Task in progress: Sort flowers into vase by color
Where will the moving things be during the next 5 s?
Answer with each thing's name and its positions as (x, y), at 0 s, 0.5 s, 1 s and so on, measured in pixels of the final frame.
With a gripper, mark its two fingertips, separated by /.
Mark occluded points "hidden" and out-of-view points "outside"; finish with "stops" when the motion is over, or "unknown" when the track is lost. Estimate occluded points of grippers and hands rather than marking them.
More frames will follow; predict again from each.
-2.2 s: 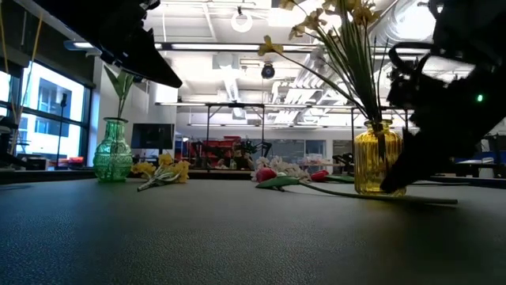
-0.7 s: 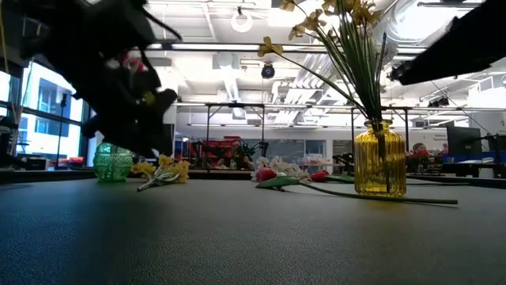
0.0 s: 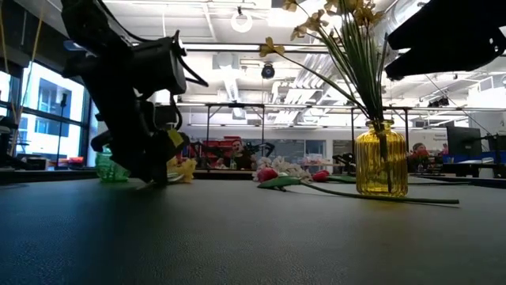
yellow flower bunch: (169, 172) (194, 163) (141, 47) (146, 16) (167, 13) (183, 12) (188, 13) hidden hidden hidden hidden
left gripper: (149, 183)/(164, 186) (145, 174)/(152, 172) (153, 38)/(158, 34) outside outside outside outside (231, 17)/(232, 2) (227, 26)/(229, 11) stops
right gripper: (387, 39)/(385, 70) (374, 72)/(378, 99) (371, 29)/(379, 37) outside outside outside outside outside outside outside outside

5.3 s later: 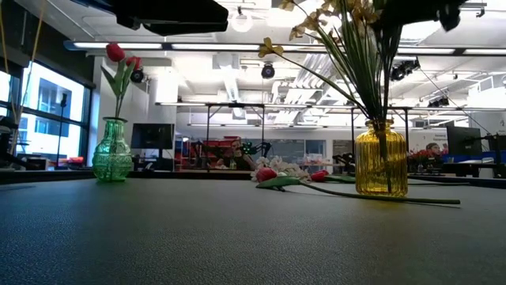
yellow flower bunch: (387, 38) (388, 42) (389, 47) (390, 51) (390, 54) stops
yellow glass vase: (381, 161) (388, 160) (395, 160) (402, 160) stops
yellow daffodils with long grassy leaves: (356, 67) (364, 66) (372, 65) (379, 63) (381, 64) stops
left gripper: (227, 28)/(229, 13) (225, 27)/(227, 10) (223, 25)/(226, 8) (221, 23)/(225, 6) (214, 74)/(217, 62) (206, 124)/(210, 118) (204, 146)/(208, 142) (236, 143)/(241, 141) (252, 147)/(266, 142) (258, 162)/(279, 158) (254, 173)/(276, 170)
right gripper: (372, 21)/(373, 28) outside outside outside outside outside (236, 28)/(248, 36) (261, 41)/(269, 45) (292, 29)/(296, 32) (306, 11)/(309, 14) (308, 10)/(311, 13)

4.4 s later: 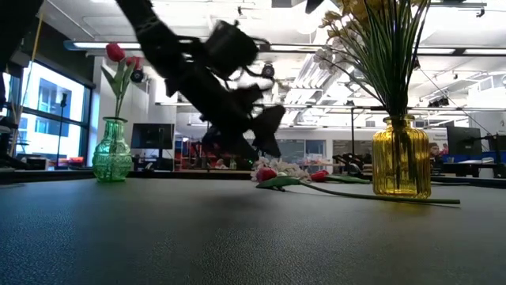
red tulip: (330, 188) (328, 188) (335, 188) (258, 184) (208, 182) (202, 183) (192, 161) (158, 112) (152, 70) (132, 57) (111, 59)
pale pink flower bunch: (280, 170) (280, 170) (281, 170) (288, 172) stops
left gripper: (259, 160)/(280, 156) (255, 171)/(276, 168) (256, 177)/(277, 176) (225, 165)/(237, 163) (199, 157)/(210, 154) (196, 168)/(212, 167) (194, 167)/(203, 165) (167, 114)/(172, 110) (165, 64)/(168, 59) (146, 47)/(149, 42) (126, 51)/(129, 47)
right gripper: (305, 11)/(308, 14) (308, 10)/(311, 13) (309, 9)/(312, 13) (312, 10)/(316, 13) (317, 11)/(321, 14) (323, 12)/(327, 15) (319, 10)/(323, 13) outside outside (165, 62)/(173, 70) (145, 90)/(153, 99)

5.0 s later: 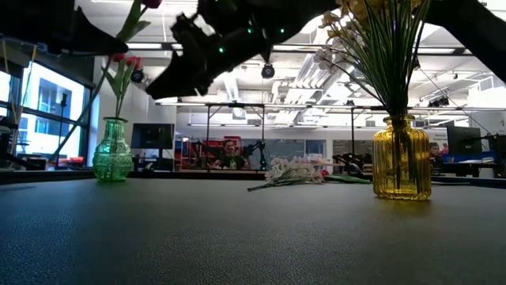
red tulip: (111, 59) (103, 68) (124, 61) (152, 51) (169, 36) (182, 35) (190, 44) (197, 55) stops
left gripper: (126, 51)/(129, 47) (117, 63)/(119, 58) (137, 53)/(139, 49) (164, 39)/(167, 35) (178, 26)/(179, 21) (188, 26)/(190, 21) (192, 43)/(194, 36) (193, 65)/(196, 55) (199, 75)/(201, 64) (201, 72)/(203, 64) (202, 69)/(204, 63)
right gripper: (145, 90)/(153, 99) (173, 90)/(177, 100) (202, 96)/(206, 105) (233, 103)/(237, 112) (202, 86)/(204, 99) (183, 79)/(184, 90) (183, 89)/(184, 97) (186, 103)/(187, 108) (187, 100)/(188, 105) (187, 103)/(189, 108) (187, 105)/(189, 110)

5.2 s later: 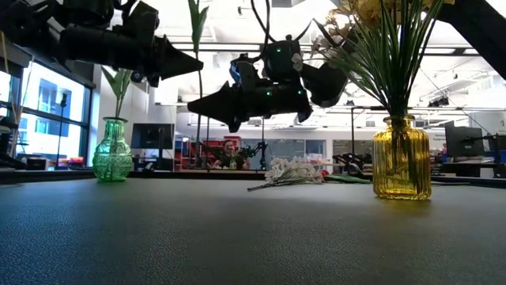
red tulip: (198, 55) (163, 44) (131, 39) (121, 41) (123, 57) (124, 80) (125, 89) stops
left gripper: (202, 68)/(203, 63) (168, 59)/(170, 54) (133, 47)/(137, 41) (121, 45)/(126, 38) (121, 43)/(127, 34) (117, 36)/(126, 26) (136, 27)/(143, 17) (169, 17)/(174, 10) (201, 34)/(205, 29) (229, 93)/(234, 88) (257, 151)/(264, 148)
right gripper: (187, 105)/(189, 110) (194, 127)/(199, 137) (192, 131)/(200, 141) (191, 131)/(198, 141) (191, 131)/(198, 141) (191, 131)/(198, 142) (206, 113)/(214, 122) (232, 82)/(240, 90) (247, 63)/(256, 71) outside outside

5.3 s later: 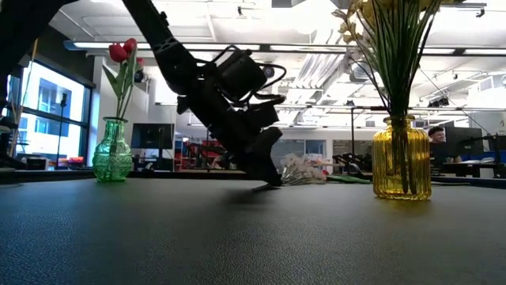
pale pink flower bunch: (294, 173) (284, 174) (275, 175) (275, 175) (275, 175) (276, 175) (280, 173) (268, 117) (245, 40) hidden hidden
left gripper: (274, 186)/(281, 184) (247, 94)/(252, 90) (221, 28)/(223, 23) (206, 77)/(210, 72) (229, 157)/(236, 148) (241, 174)/(251, 171) (236, 180)/(243, 178) (221, 128)/(226, 125) (206, 63)/(210, 59) outside outside

